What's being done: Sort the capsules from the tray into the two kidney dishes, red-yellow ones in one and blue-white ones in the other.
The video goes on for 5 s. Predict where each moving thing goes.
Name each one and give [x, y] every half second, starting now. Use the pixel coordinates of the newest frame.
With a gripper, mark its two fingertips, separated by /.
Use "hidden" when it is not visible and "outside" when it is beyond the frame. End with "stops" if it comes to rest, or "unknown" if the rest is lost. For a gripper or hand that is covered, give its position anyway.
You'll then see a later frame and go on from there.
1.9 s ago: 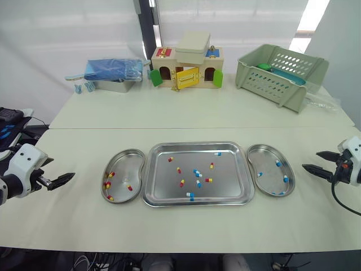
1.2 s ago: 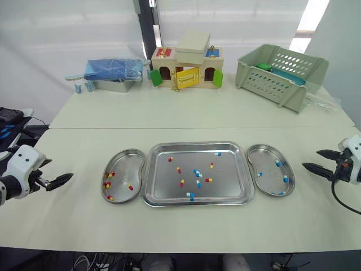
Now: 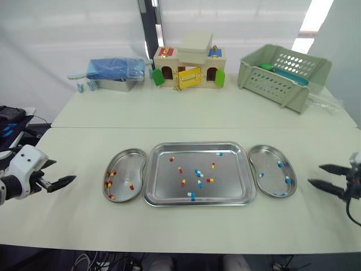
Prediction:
red-yellow capsule: [172, 159] [172, 159] [172, 159] [173, 159] [174, 159] [175, 159] [175, 159] [175, 159] [175, 158] [170, 158] [146, 163]
left gripper: [77, 176]/[57, 161] [80, 177]/[60, 163] [82, 178]/[63, 164] [90, 178]/[72, 163] [129, 174]/[117, 156] [168, 171]/[162, 149] [174, 163]/[169, 152] [179, 166]/[174, 155] [179, 164]/[175, 156] [173, 161]/[170, 156] [148, 163]/[146, 161]
right gripper: [307, 180]/[319, 166] [284, 205]/[293, 183] [263, 224]/[271, 195] [255, 218]/[263, 188] [251, 216]/[260, 187] [246, 214]/[257, 186] [249, 221]/[261, 194] [246, 222]/[260, 195] [245, 220]/[259, 193] [244, 220]/[258, 193] [242, 223]/[251, 192]

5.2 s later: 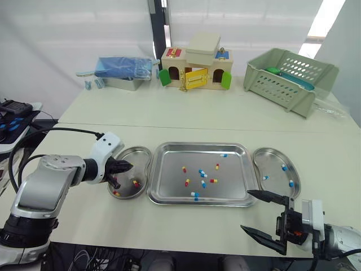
red-yellow capsule: [131, 166] hidden hidden [119, 175] [118, 176] [118, 176] [118, 176] [118, 176] hidden hidden hidden
red-yellow capsule: [184, 169] [185, 169] [185, 169] [185, 169] [184, 169] [183, 169] [184, 169] [184, 169] [185, 169] [185, 169] [174, 163]
left gripper: [134, 166]/[131, 164] [137, 173]/[128, 166] [103, 171]/[86, 161] [78, 174]/[54, 162] [64, 183]/[39, 172] [98, 183]/[79, 169] [145, 181]/[132, 163] [182, 179]/[175, 158] [185, 176]/[179, 160] [188, 172]/[182, 161] [177, 166]/[174, 161]
right gripper: [240, 225]/[246, 191] [241, 225]/[246, 191] [275, 206]/[284, 180] [300, 192]/[313, 172] [314, 185]/[329, 169] [295, 195]/[309, 177] [268, 210]/[281, 188] [246, 222]/[259, 197] [246, 221]/[259, 197] [245, 221]/[259, 196] [246, 226]/[258, 200]

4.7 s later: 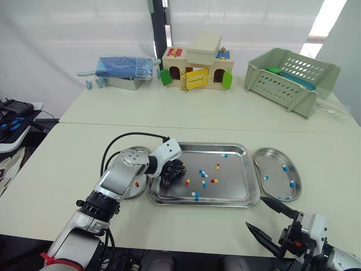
red-yellow capsule: [184, 167] [167, 161] [144, 164] [138, 174] [142, 178] [143, 177] [143, 177] [143, 177] hidden hidden [142, 177]
left gripper: [187, 169]/[184, 164] [171, 163]/[168, 158] [148, 166]/[144, 162] [141, 172]/[129, 162] [110, 177]/[89, 164] [85, 180]/[64, 167] [110, 182]/[95, 164] [134, 184]/[126, 161] [166, 189]/[164, 166] [186, 193]/[189, 171] [187, 191]/[188, 172]
right gripper: [245, 222]/[259, 197] [246, 230]/[257, 201] [245, 230]/[252, 199] [246, 228]/[252, 197] [273, 211]/[283, 185] [293, 199]/[304, 176] [276, 210]/[286, 183] [258, 220]/[267, 191] [247, 226]/[256, 196] [240, 228]/[251, 199] [238, 227]/[249, 199]

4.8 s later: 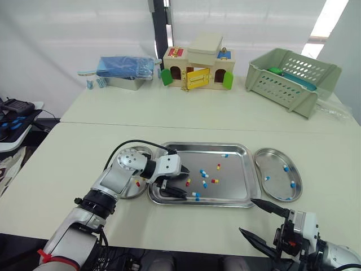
red-yellow capsule: [188, 182] [184, 179] [180, 176] [149, 167] [138, 172] [129, 176] [128, 177] [127, 177] [128, 178] [131, 177] [131, 177]
left gripper: [188, 193]/[190, 172] [185, 187]/[186, 172] [181, 180]/[182, 172] [152, 169]/[151, 164] [147, 173]/[138, 161] [131, 175]/[114, 159] [81, 174]/[57, 162] [80, 182]/[57, 169] [121, 200]/[104, 178] [157, 234]/[140, 204] [159, 235]/[142, 204]
right gripper: [239, 228]/[250, 199] [236, 227]/[248, 198] [234, 227]/[245, 197] [236, 230]/[243, 197] [239, 226]/[245, 195] [252, 214]/[258, 186] [295, 175]/[310, 159] [309, 166]/[326, 155] [314, 163]/[331, 151] [301, 163]/[314, 146] [249, 171]/[252, 147]

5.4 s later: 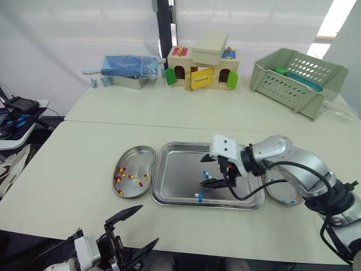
blue-white capsule: [199, 195] [197, 195] [197, 195] [195, 196] [215, 193] [267, 187] [284, 184] stops
left gripper: [160, 237]/[143, 205] [160, 238]/[144, 205] [160, 239]/[144, 206] [159, 238]/[143, 205] [161, 240]/[147, 205] [168, 245]/[158, 207] [170, 248]/[161, 208] [155, 234]/[142, 199] [137, 234]/[120, 203] [136, 232]/[119, 202] [151, 234]/[136, 201]
right gripper: [199, 183]/[200, 161] [194, 190]/[196, 181] [195, 195]/[196, 186] [194, 197]/[195, 191] [214, 196]/[215, 191] [265, 189]/[267, 185] [285, 191]/[288, 177] [302, 182]/[311, 163] [319, 175]/[331, 161] [317, 174]/[328, 159] [257, 173]/[260, 150]

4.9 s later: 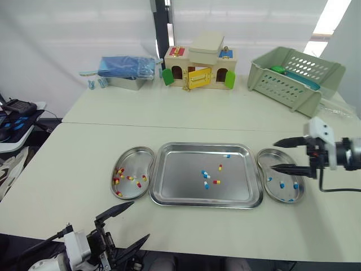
blue-white capsule: [282, 185] [283, 186] hidden hidden hidden hidden hidden [283, 185] [282, 185] [278, 184] [270, 182]
blue-white capsule: [206, 185] [207, 185] [196, 186] [189, 187] [189, 188] [189, 188] [189, 187] [232, 175] [275, 172] [270, 185] [269, 184]
left gripper: [150, 234]/[135, 202] [154, 234]/[140, 201] [155, 235]/[141, 202] [155, 235]/[141, 202] [155, 234]/[140, 201] [155, 232]/[140, 200] [155, 232]/[140, 200] [163, 242]/[154, 206] [167, 249]/[160, 209] [166, 248]/[159, 209] [143, 236]/[129, 204]
right gripper: [270, 167]/[273, 145] [205, 194]/[207, 171] [203, 194]/[206, 177] [197, 193]/[201, 180] [188, 192]/[191, 180] [186, 191]/[188, 183] [187, 189]/[188, 183] [229, 174]/[230, 171] [272, 171]/[273, 168] [278, 176]/[285, 165] [304, 166]/[318, 152]

